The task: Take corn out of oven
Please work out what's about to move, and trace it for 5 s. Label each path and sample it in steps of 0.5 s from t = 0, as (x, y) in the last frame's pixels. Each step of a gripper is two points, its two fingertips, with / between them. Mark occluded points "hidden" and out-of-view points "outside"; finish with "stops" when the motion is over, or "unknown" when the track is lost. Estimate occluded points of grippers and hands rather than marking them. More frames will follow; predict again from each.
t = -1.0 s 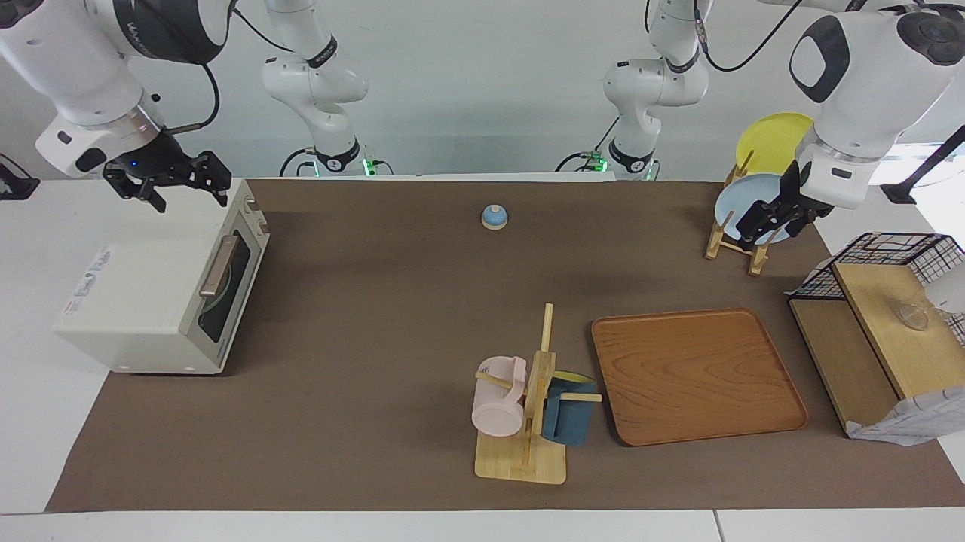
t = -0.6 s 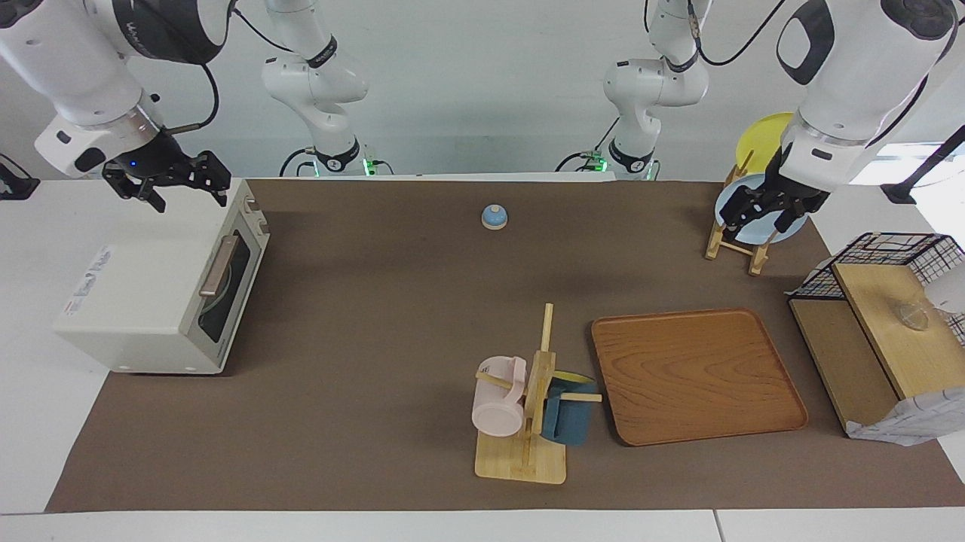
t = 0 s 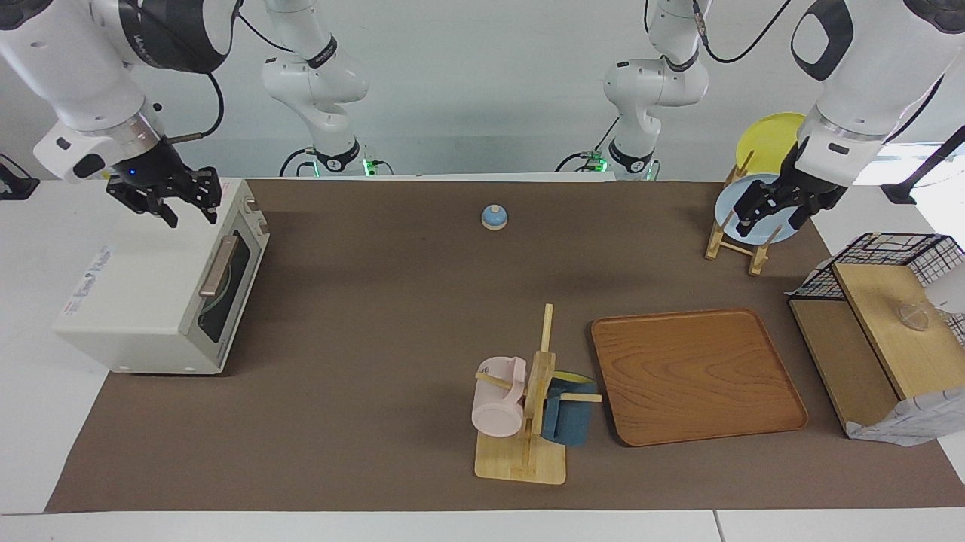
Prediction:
toaster oven door: (231, 283) (231, 283) (231, 283) (247, 284) (274, 299) (278, 307) stops
pale green plate: hidden hidden hidden (229, 288) (229, 288) (229, 288) (229, 288) (229, 288) (235, 293) (318, 304) (448, 299)
yellow corn cob: hidden hidden hidden hidden (226, 285) (226, 285) (226, 285) (226, 285) (231, 290) (310, 303) (441, 297)
robot's right gripper: (170, 217)/(214, 213) (207, 261)/(207, 261) (217, 272)/(217, 272) (264, 291)/(264, 291) (311, 332)/(311, 332) (330, 339)/(332, 339) (286, 301)/(311, 302) (260, 298)/(288, 300) (270, 297)/(275, 297) (361, 283)/(362, 283) (516, 293)/(517, 293)

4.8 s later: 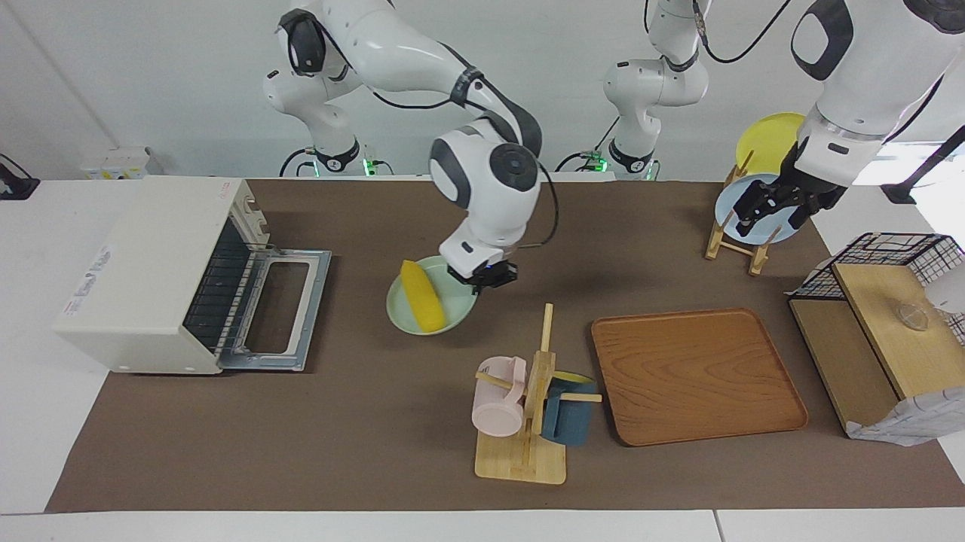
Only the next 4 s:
toaster oven door: (279, 309) (279, 309) (279, 309) (279, 309) (279, 309) (279, 309) (272, 301) (250, 287) (235, 282)
pale green plate: (431, 297) (479, 302) (505, 306) (505, 306) (506, 309) (510, 320) (516, 328) stops
yellow corn cob: (422, 295) (474, 300) (502, 304) (499, 306) (504, 309) (563, 330) (681, 360) (715, 371) (713, 375)
robot's left gripper: (746, 231)/(795, 222) (745, 231)/(795, 222) (711, 242)/(758, 234) (542, 287)/(580, 275) (484, 305)/(517, 292) (534, 333)/(555, 325) (697, 364)/(722, 359) (708, 357)/(748, 351) (748, 220)/(800, 209)
robot's right gripper: (476, 293)/(477, 293) (538, 303)/(540, 303) (536, 308)/(558, 312) (395, 312)/(406, 313) (331, 318)/(332, 318) (319, 319)/(320, 319) (315, 314)/(315, 314) (263, 289)/(264, 289) (228, 258)/(243, 257)

